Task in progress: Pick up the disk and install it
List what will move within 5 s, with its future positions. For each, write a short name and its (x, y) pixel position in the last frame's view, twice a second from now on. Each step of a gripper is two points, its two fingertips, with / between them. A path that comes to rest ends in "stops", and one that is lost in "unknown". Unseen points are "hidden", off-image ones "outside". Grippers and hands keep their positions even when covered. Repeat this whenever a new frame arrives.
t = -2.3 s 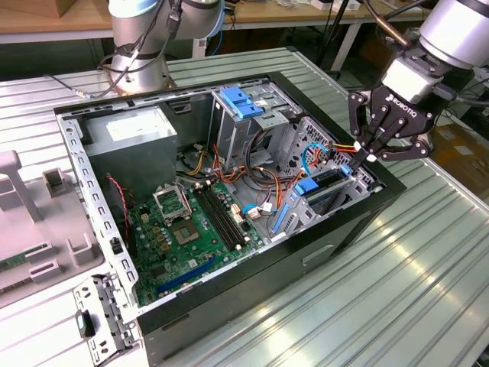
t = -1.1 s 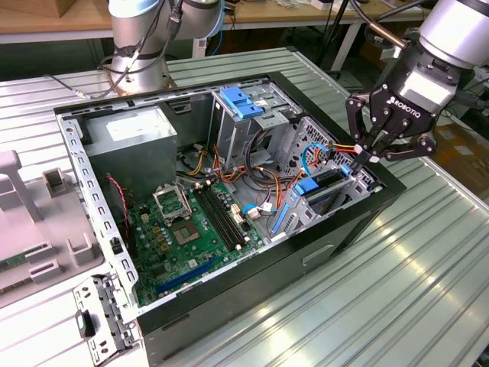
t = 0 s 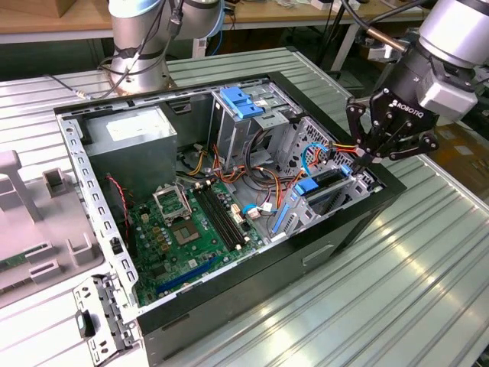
gripper: (359, 166)/(359, 166) (360, 167)/(360, 167) (360, 167)/(361, 168) (362, 167)/(362, 167) (363, 165)/(363, 165) (362, 163)/(362, 163) (361, 163)/(361, 163) (356, 156)/(356, 156) (358, 151)/(358, 151) stops

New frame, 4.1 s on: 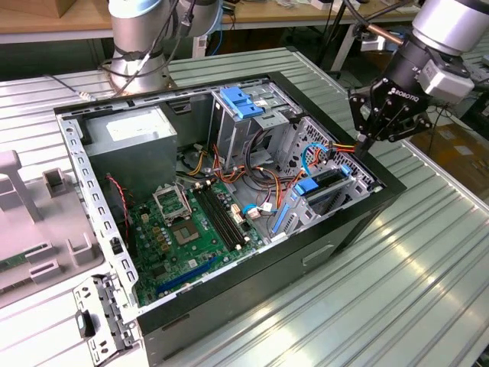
gripper: (359, 150)/(360, 150) (361, 150)/(361, 150) (360, 149)/(362, 150) (354, 147)/(369, 152) (355, 147)/(369, 152) (357, 145)/(371, 150) (356, 146)/(370, 151) (356, 146)/(370, 151) (359, 147)/(366, 149) stops

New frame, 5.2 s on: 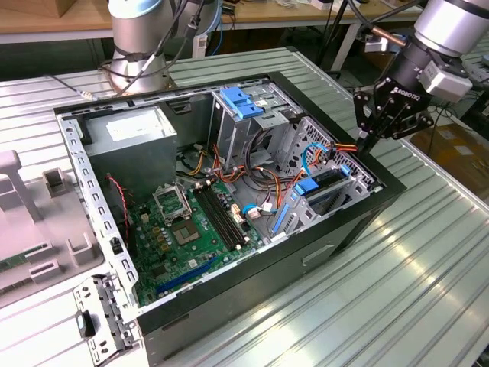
black SATA cable connector: (361, 151) (358, 150) (354, 149) (349, 150) (344, 152) (339, 154) (334, 156) (331, 158) stops
gripper: (361, 146)/(365, 148) (360, 144)/(364, 145) (355, 146)/(359, 147) (350, 148)/(354, 149) (343, 150)/(347, 152) (336, 153)/(340, 154) (333, 155)/(337, 156) stops

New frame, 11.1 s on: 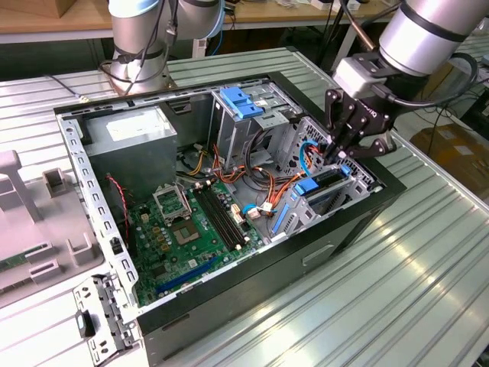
black SATA cable connector: (327, 159) (328, 162) (329, 164) (330, 167) stops
gripper: (331, 156)/(333, 159) (331, 158)/(334, 161) (333, 162)/(336, 165) (333, 164)/(336, 167) stops

